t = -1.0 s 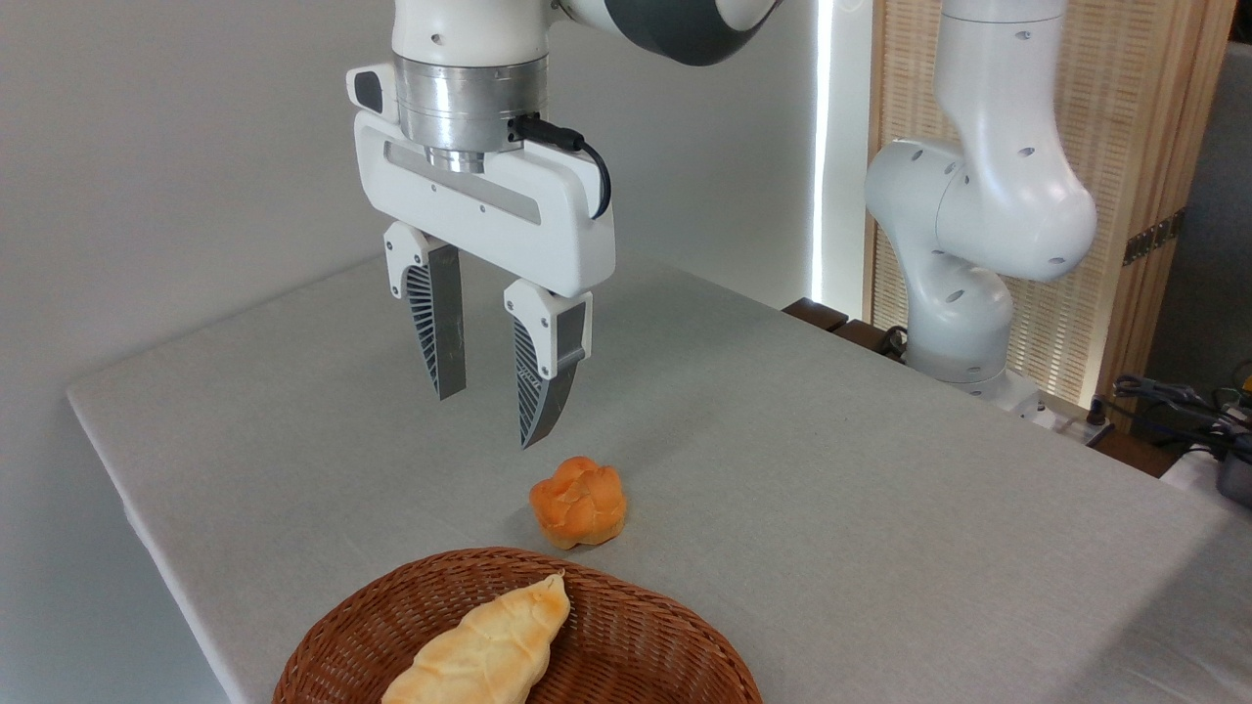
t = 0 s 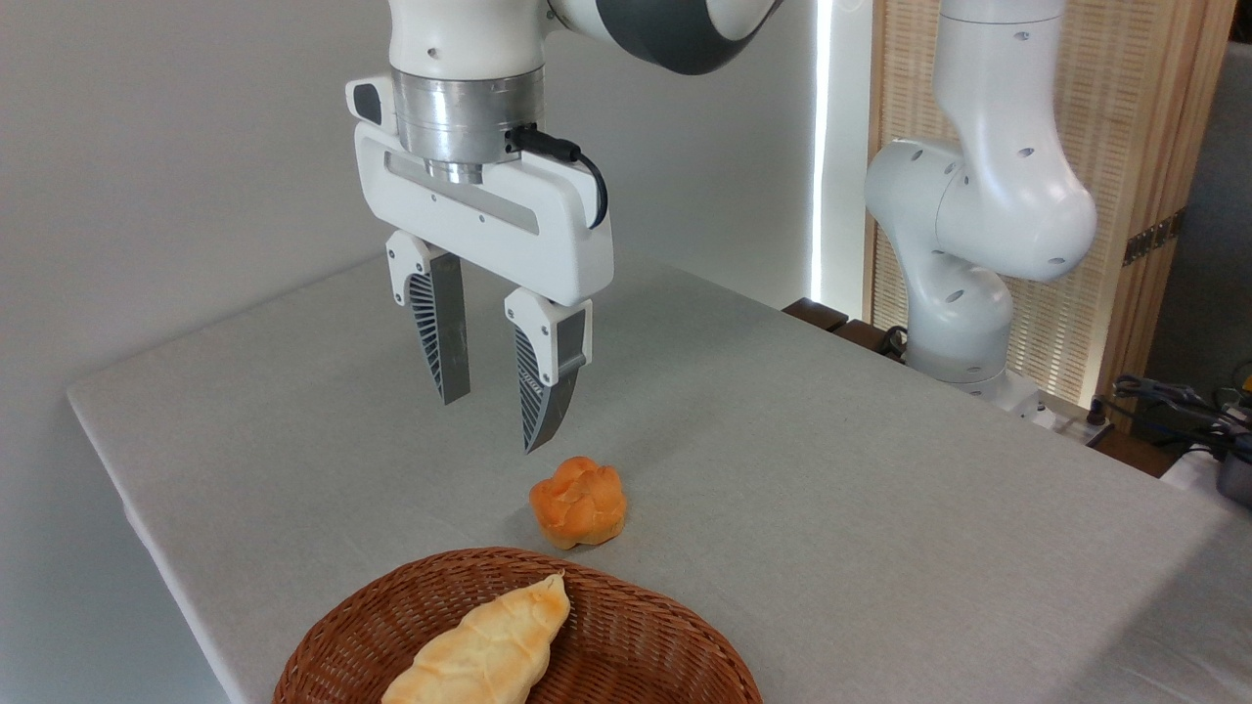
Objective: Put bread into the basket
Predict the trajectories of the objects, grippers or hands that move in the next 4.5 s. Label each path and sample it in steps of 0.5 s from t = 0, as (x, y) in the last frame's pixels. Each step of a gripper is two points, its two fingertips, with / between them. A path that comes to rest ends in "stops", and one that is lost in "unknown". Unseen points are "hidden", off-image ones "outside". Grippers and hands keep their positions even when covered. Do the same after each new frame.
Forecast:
round orange bread roll: (579, 503) (579, 503) (579, 503) (579, 503) (573, 496) (544, 464) (500, 499) (474, 555) (465, 596) (456, 638)
robot gripper: (454, 399)/(534, 450) (503, 409)/(569, 458) (548, 444)/(608, 493) (551, 463)/(606, 513) (549, 473)/(598, 522) (523, 441)/(563, 480) (479, 472)/(522, 509) (445, 501)/(498, 546) (428, 502)/(490, 555) (411, 503)/(481, 565)

